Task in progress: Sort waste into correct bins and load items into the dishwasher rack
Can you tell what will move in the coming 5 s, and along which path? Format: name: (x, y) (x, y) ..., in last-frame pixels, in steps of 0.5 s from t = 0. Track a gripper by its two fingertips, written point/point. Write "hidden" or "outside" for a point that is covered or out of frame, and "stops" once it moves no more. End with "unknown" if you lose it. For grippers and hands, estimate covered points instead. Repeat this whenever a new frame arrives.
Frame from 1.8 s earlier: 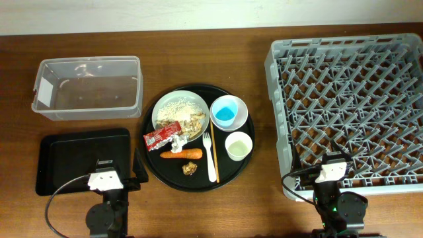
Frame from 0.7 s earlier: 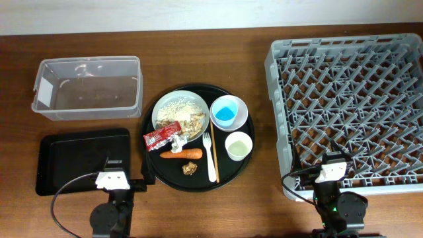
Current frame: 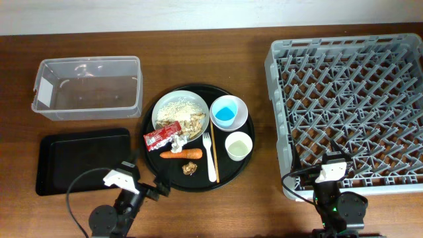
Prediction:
robot's left gripper: (132, 149)/(163, 156) (141, 128)/(174, 140) (176, 140)/(208, 151) (170, 138)/(196, 140) (174, 145)/(195, 147) (180, 150)/(180, 150) (187, 144)/(187, 144) (101, 67)/(101, 67) (90, 79)/(115, 62) (98, 82)/(127, 73) (166, 133)/(197, 139)

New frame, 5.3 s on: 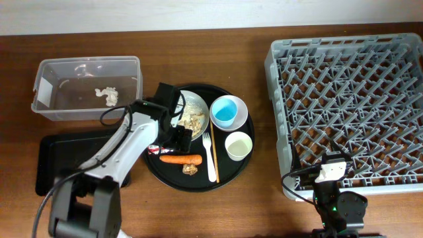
red wrapper: (167, 143) (165, 143) (165, 143) (165, 142) (165, 141) hidden hidden (162, 155) (160, 156) (158, 156) (156, 156)
robot's left gripper: (156, 141)/(186, 146) (159, 140)/(179, 143) (165, 146)/(165, 146) (142, 143)/(168, 143) (153, 131)/(178, 144) (166, 125)/(185, 137) (168, 132)/(180, 139) (149, 134)/(179, 148) (140, 150)/(171, 157) (141, 152)/(166, 166) (149, 156)/(155, 160)

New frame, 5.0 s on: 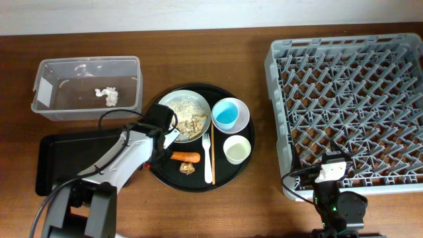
red wrapper: (156, 156) hidden hidden (83, 106) stops
brown food lump: (187, 168) (187, 168) (187, 168) (187, 168) hidden hidden hidden hidden (116, 147) stops
robot's left gripper: (149, 156)/(155, 160) (145, 91)/(145, 91) (82, 78)/(113, 75) (156, 127)/(177, 137) (170, 168)/(201, 171) (172, 170)/(198, 168) (174, 171)/(192, 171) (175, 166)/(184, 165) (90, 155)/(100, 145) (138, 142)/(163, 131) (191, 159)/(223, 167)

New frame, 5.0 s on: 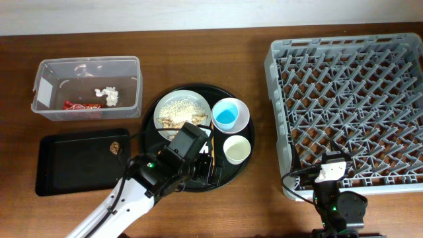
orange carrot: (180, 156) (180, 156) (180, 156) (180, 156) (179, 162) (157, 158) (135, 154) (82, 169) (78, 177) stops
robot's left gripper: (191, 159)/(223, 167) (191, 158)/(222, 167) (164, 149)/(197, 155) (169, 172)/(190, 148) (167, 177)/(183, 155) (174, 169)/(179, 162) (136, 155)/(139, 149) (75, 181)/(73, 148) (83, 177)/(80, 144) (141, 175)/(157, 146) (165, 117)/(198, 117)

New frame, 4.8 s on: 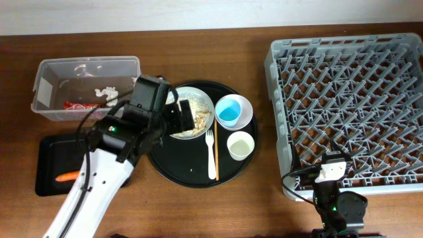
grey plate: (186, 113) (186, 113) (186, 113) (186, 113) (178, 120) (175, 123) (175, 123) (177, 126) (179, 133) (159, 140) (117, 151)
rice and food scraps: (186, 116) (186, 116) (186, 116) (186, 116) (178, 123) (175, 125) (175, 126) (176, 129) (178, 135) (158, 141) (116, 154)
blue cup: (228, 112) (228, 112) (228, 112) (225, 110) (220, 104) (219, 101) stops
small white bowl: (234, 112) (234, 112) (234, 112) (234, 112) (224, 104) (220, 102) stops
cream cup: (241, 145) (241, 145) (241, 145) (241, 145) (243, 132) (243, 127) stops
white plastic fork: (211, 154) (211, 154) (211, 154) (211, 154) (217, 150) (220, 148) stops
wooden chopstick: (216, 145) (216, 145) (216, 145) (216, 145) (218, 140) (219, 138) stops
robot's left gripper: (153, 123)/(188, 114) (191, 124)/(214, 135) (196, 128)/(211, 136) (196, 131)/(205, 136) (200, 135)/(202, 136) (199, 136)/(199, 136) (199, 133)/(199, 133) (203, 136)/(203, 136) (203, 147)/(203, 147) (194, 152)/(194, 152) (144, 139)/(144, 139)

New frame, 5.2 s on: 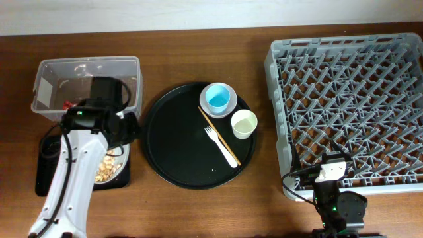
grey plate: (98, 156) (96, 143) (97, 142) (93, 141) (90, 140) (91, 136) (93, 130) (92, 126) (87, 119) (80, 128) (89, 119)
robot's left gripper: (128, 135)/(128, 135) (121, 124)/(121, 124) (117, 123)/(117, 123) (98, 126)/(98, 126) (92, 123)/(92, 123) (87, 122)/(87, 122) (88, 120)/(88, 120) (88, 121)/(88, 121) (79, 112)/(79, 112) (68, 120)/(68, 120) (110, 109)/(110, 109)

